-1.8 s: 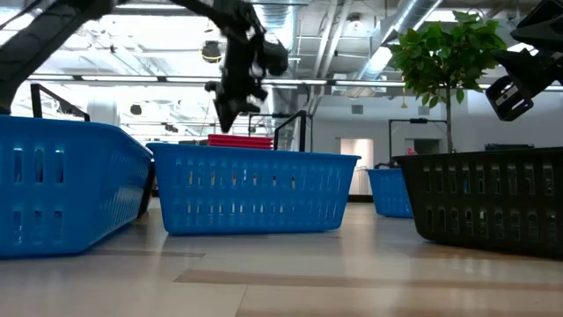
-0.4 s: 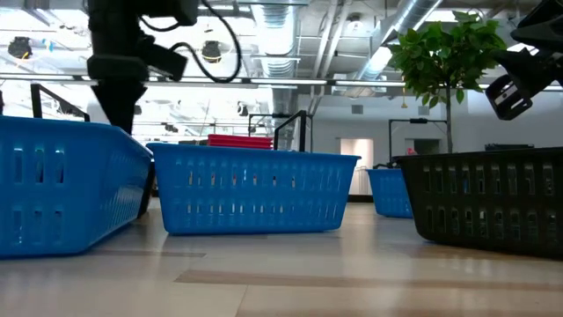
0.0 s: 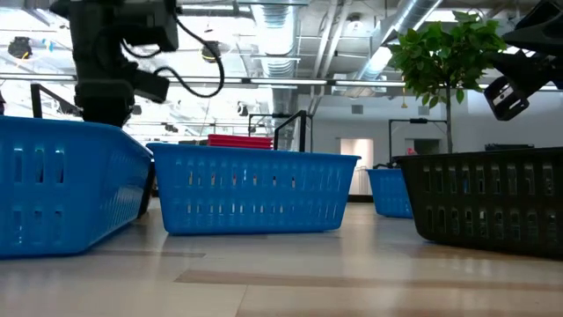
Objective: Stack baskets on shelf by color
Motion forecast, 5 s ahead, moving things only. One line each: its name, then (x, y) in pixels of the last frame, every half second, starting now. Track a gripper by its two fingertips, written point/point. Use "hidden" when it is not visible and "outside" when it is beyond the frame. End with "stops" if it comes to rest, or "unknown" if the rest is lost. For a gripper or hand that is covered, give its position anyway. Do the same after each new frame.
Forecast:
black plastic basket: (113, 188) (113, 188) (140, 166) (164, 141) (168, 147) (180, 152) (192, 157) stops
stack of red baskets: (240, 154) (240, 154) (240, 154) (240, 154) (244, 154) (254, 155) (263, 156) stops
robot's left gripper: (115, 164)/(115, 165) (115, 187)/(114, 188) (136, 166)/(136, 166) (169, 126)/(169, 126) (171, 148)/(171, 148) (199, 152)/(199, 152) (195, 152)/(195, 152) (197, 152)/(197, 152) (207, 118)/(209, 113) (305, 65)/(310, 55) (349, 118)/(369, 109)

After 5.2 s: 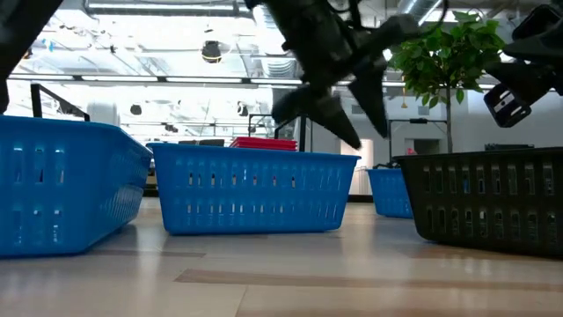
black plastic basket: (501, 203) (501, 203) (501, 203) (501, 203) (503, 203) (500, 202) (493, 201) (490, 201) (474, 199) (449, 104) (274, 23)
robot's left gripper: (363, 148)/(386, 138) (394, 150)/(421, 135) (407, 161)/(436, 145) (406, 160)/(437, 145) (417, 175)/(441, 165) (421, 170)/(424, 169) (412, 175)/(436, 165) (415, 179)/(432, 172) (424, 175)/(424, 175) (403, 87)/(403, 87) (254, 4)/(254, 4)
robot's right gripper: (507, 55)/(489, 73) (507, 59)/(489, 77) (507, 64)/(489, 82) stops

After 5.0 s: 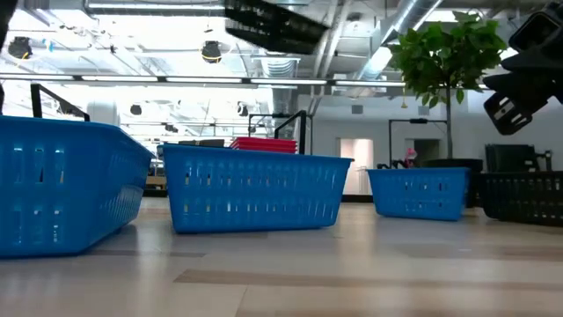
black plastic basket: (274, 23) (211, 65) (205, 109) (199, 125) (199, 133) (202, 135) (202, 142) (200, 151) (199, 156) stops
black plastic basket: (533, 198) (533, 198) (533, 198) (533, 198) (533, 198) (533, 198) (533, 198) (533, 198) (533, 198) (533, 198) (510, 199)
blue plastic basket: (418, 194) (418, 194) (418, 194) (418, 194) (418, 194) (418, 194) (418, 194) (418, 194) (418, 194) (418, 194) (393, 193)
robot's left gripper: (254, 4)/(254, 4) (186, 54)/(187, 54) (171, 104)/(172, 104) (170, 114)/(171, 114) (167, 125)/(167, 124) (176, 123)/(176, 123) (172, 125)/(180, 121) (227, 79)/(234, 70) (253, 47)/(258, 36) (253, 41)/(259, 30) (247, 52)/(253, 41)
robot's right gripper: (507, 67)/(489, 85) (506, 67)/(488, 85) (506, 67)/(488, 85) (506, 67)/(489, 85) (506, 67)/(488, 85) (506, 67)/(488, 85) (506, 67)/(489, 85) (506, 66)/(489, 85) (508, 26)/(496, 50) (528, 160)/(535, 168) (446, 161)/(453, 172)

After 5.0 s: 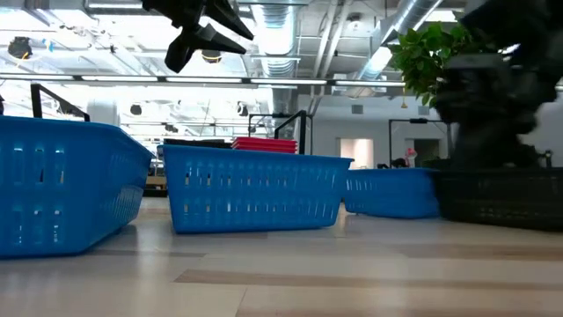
black plastic basket: (510, 199) (479, 198) (479, 198) (464, 198) (449, 198) (437, 198) (429, 196) (409, 187) (344, 142) (278, 97) (224, 67)
blue plastic basket: (57, 186) (57, 186) (57, 186) (57, 186) (57, 186) (56, 186) (53, 186) (50, 186) (47, 186) (43, 186) (40, 186)
blue plastic basket: (254, 189) (254, 189) (254, 189) (253, 189) (252, 189) (249, 189) (242, 188) (235, 188) (228, 187) (221, 187) (216, 187)
blue plastic basket: (393, 193) (377, 192) stops
robot's left gripper: (247, 52)/(253, 41) (246, 48)/(252, 36) (249, 34)/(255, 20) (246, 38)/(255, 19) (257, 58)/(268, 40) (309, 119)/(330, 106) (330, 174)/(359, 168) (334, 189)/(346, 187) (353, 153)/(353, 153) (262, 67)/(262, 67) (202, 60)/(202, 60)
robot's right gripper: (446, 161)/(453, 172) (372, 123)/(375, 135) (493, 150)/(493, 152) (420, 173)/(418, 179) (412, 93)/(413, 101) (491, 69)/(491, 76) (515, 57)/(511, 65) (517, 52)/(513, 60) (517, 52)/(513, 61) (515, 53)/(512, 61) (500, 52)/(498, 59)

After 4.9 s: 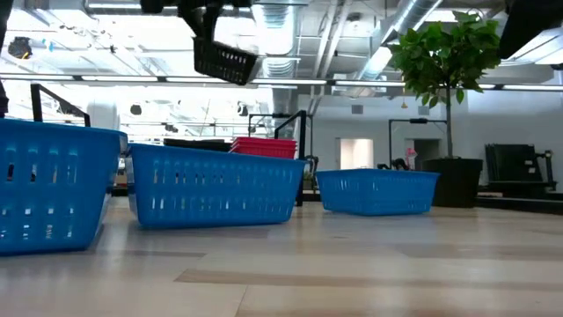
black plastic basket: (226, 62) (215, 91) (203, 120) (198, 136) (197, 143) (201, 149) stops
robot's left gripper: (209, 52)/(209, 52) (188, 101)/(188, 101) (175, 123)/(175, 123) (169, 131)/(169, 131) (168, 131)/(173, 130) (175, 126)/(185, 123) (178, 101)/(187, 95) (125, 57)/(129, 43) (76, 110)/(68, 92) (52, 165)/(31, 166) (61, 179)/(54, 180)
robot's right gripper: (505, 52)/(502, 60) (497, 53)/(495, 60) (486, 58)/(485, 64) (486, 58)/(485, 64) (486, 58)/(485, 64) (486, 58)/(485, 64) (486, 58)/(485, 64) (480, 59)/(480, 65) (477, 58)/(476, 64) stops

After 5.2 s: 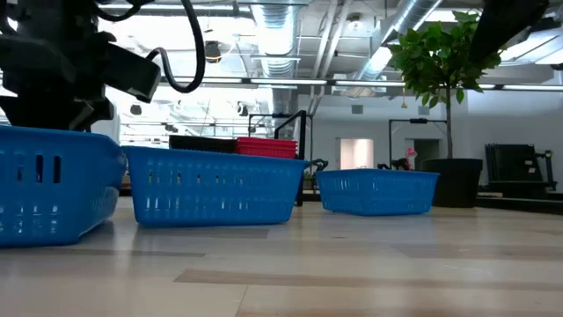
blue plastic basket: (42, 185) (38, 137) (44, 126) (80, 125) (112, 126) (127, 133) (134, 137) (133, 138) (117, 147) (118, 151) (122, 154)
robot's left gripper: (52, 185)/(51, 185) (52, 124)/(52, 124) (60, 105)/(60, 105) (112, 104)/(112, 104) (131, 115)/(131, 115) (134, 122)/(134, 122) (142, 125)/(142, 125) (142, 125)/(142, 125) (127, 136)/(127, 136) (129, 138)/(129, 138) (133, 138)/(133, 138)
robot's right gripper: (475, 59)/(474, 64) (472, 58)/(472, 64) (469, 57)/(469, 63) (469, 58)/(469, 63) (464, 61)/(463, 66) stops

